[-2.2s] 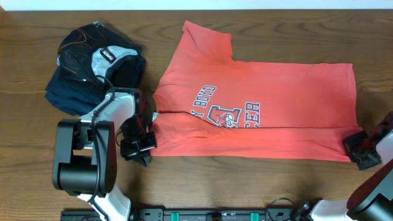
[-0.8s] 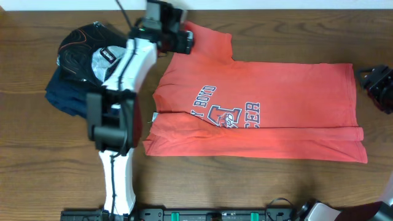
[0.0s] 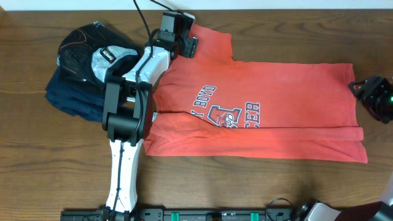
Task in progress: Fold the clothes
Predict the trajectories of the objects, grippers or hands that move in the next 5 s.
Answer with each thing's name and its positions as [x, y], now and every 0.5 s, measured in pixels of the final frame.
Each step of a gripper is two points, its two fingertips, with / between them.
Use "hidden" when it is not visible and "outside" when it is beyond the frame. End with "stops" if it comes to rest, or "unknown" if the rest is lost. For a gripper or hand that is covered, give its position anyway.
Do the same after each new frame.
red T-shirt: [252, 105] [252, 105] [253, 107] [255, 110] [257, 112] [258, 112] [260, 112] [266, 115] stops
robot's left gripper: [177, 35]/[194, 42] [183, 41]/[191, 44] [184, 46]/[185, 46] [179, 57]/[179, 58] [176, 75]/[177, 75] [176, 74]/[177, 75] [177, 74]/[177, 75] [173, 85]/[175, 85] [169, 79]/[187, 83] [183, 90]/[199, 97] [182, 91]/[182, 92]
robot's right gripper: [350, 85]/[360, 96] [349, 87]/[358, 98] [354, 83]/[363, 92] [354, 65]/[362, 71] [343, 72]/[351, 78] [335, 67]/[341, 71] [355, 67]/[355, 67] [366, 70]/[366, 70] stops

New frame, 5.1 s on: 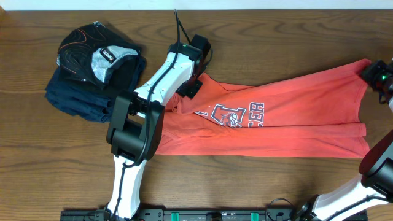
red T-shirt: [265, 115] [262, 113] [261, 115] [261, 118] [262, 121] [258, 126] [254, 129] [253, 129] [253, 129] [246, 128] [236, 126]
robot's left gripper: [180, 92]/[181, 92] [174, 68]/[175, 68] [170, 69]/[171, 69] [161, 73]/[162, 73] [154, 92]/[155, 92] [154, 93]/[154, 93] [153, 115]/[154, 115] [147, 114]/[161, 120] [160, 102]/[173, 105] [169, 130]/[170, 131] [148, 123]/[148, 123]
robot's right gripper: [367, 68]/[367, 68] [370, 70]/[370, 70] [366, 78]/[366, 78] [376, 83]/[376, 83] [376, 89]/[376, 89] [365, 105]/[365, 105] [371, 126]/[371, 126] [368, 124]/[376, 137] [365, 94]/[369, 100] [336, 117]/[336, 117] [340, 129]/[340, 129]

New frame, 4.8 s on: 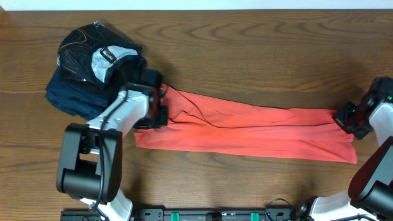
red T-shirt: [238, 126] [234, 126] [231, 126] [231, 126] [231, 126] [231, 126] [232, 125] [232, 125] [230, 126] [228, 126] [230, 124]
robot's left gripper: [155, 125]/[155, 125] [146, 124]/[147, 123] [146, 124]/[147, 123] [146, 123]/[147, 123] [146, 123]/[147, 123] [146, 123]/[147, 123] [146, 123]/[147, 123] [146, 123]/[149, 123] [144, 127]/[151, 126] [141, 122]/[153, 121] [146, 117]/[161, 115]
robot's right gripper: [339, 124]/[339, 124] [355, 128]/[356, 131] [329, 111]/[339, 121] [343, 121]/[344, 121] [345, 114]/[352, 124] [340, 120]/[341, 121] [353, 116]/[353, 116] [350, 119]/[354, 126] [343, 121]/[345, 125] [336, 128]/[336, 128] [331, 110]/[331, 110]

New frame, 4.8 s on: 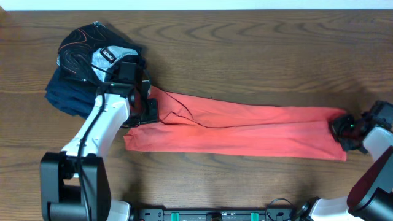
red T-shirt: [228, 126] [233, 120] [235, 112] [233, 106] [232, 106] [232, 106] [233, 106] [237, 106] [241, 107] [241, 106] [236, 105]
robot's left gripper: [144, 119]/[158, 117] [158, 116]/[169, 115] [170, 116]/[171, 116] [164, 93]/[165, 93] [159, 90]/[165, 90] [160, 99]/[176, 99] [158, 92]/[178, 92] [158, 89]/[178, 90] [158, 90]/[178, 91] stops
robot's right gripper: [330, 127]/[330, 127] [329, 99]/[329, 99] [341, 91]/[341, 91] [333, 109]/[335, 113] [340, 102]/[344, 106] [342, 95]/[357, 105] [330, 101]/[338, 108] [326, 105]/[333, 109] [330, 111]/[331, 111] [342, 102]/[342, 102] [308, 102]/[308, 102]

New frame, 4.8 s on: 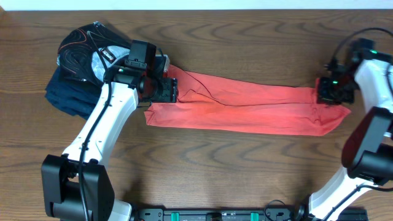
red T-shirt: [239, 106] [232, 105] [229, 105] [228, 105] [227, 104] [226, 103] [229, 103] [234, 104] [239, 104] [237, 103] [227, 101]
robot's right gripper: [318, 102]/[318, 102] [298, 105]/[298, 105] [289, 100]/[296, 101] [310, 98]/[311, 98] [274, 101]/[275, 101] [275, 98]/[281, 101] [306, 98]/[321, 105] [299, 108]/[303, 111] [321, 111]/[321, 111] [307, 101]/[307, 102] [277, 93]/[277, 93]

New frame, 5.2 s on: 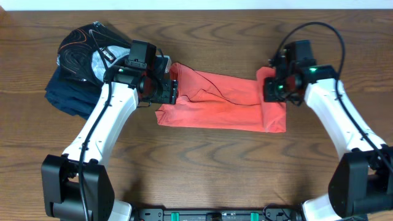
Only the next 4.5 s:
robot's left gripper: [158, 92]/[178, 95] [158, 92]/[178, 95] [157, 92]/[178, 94] [157, 92]/[178, 94] [157, 94]/[177, 96] [157, 94]/[177, 96] [157, 94]/[177, 96] [157, 96]/[177, 98] [185, 99]/[197, 102] [225, 108]/[239, 117]
robot's right gripper: [264, 94]/[265, 94] [238, 104]/[250, 103] [251, 109]/[253, 109] [223, 111]/[223, 111] [223, 90]/[235, 93] [231, 98]/[243, 100] [237, 92]/[237, 92] [232, 89]/[246, 92] [263, 104]/[263, 104] [270, 120]/[270, 120]

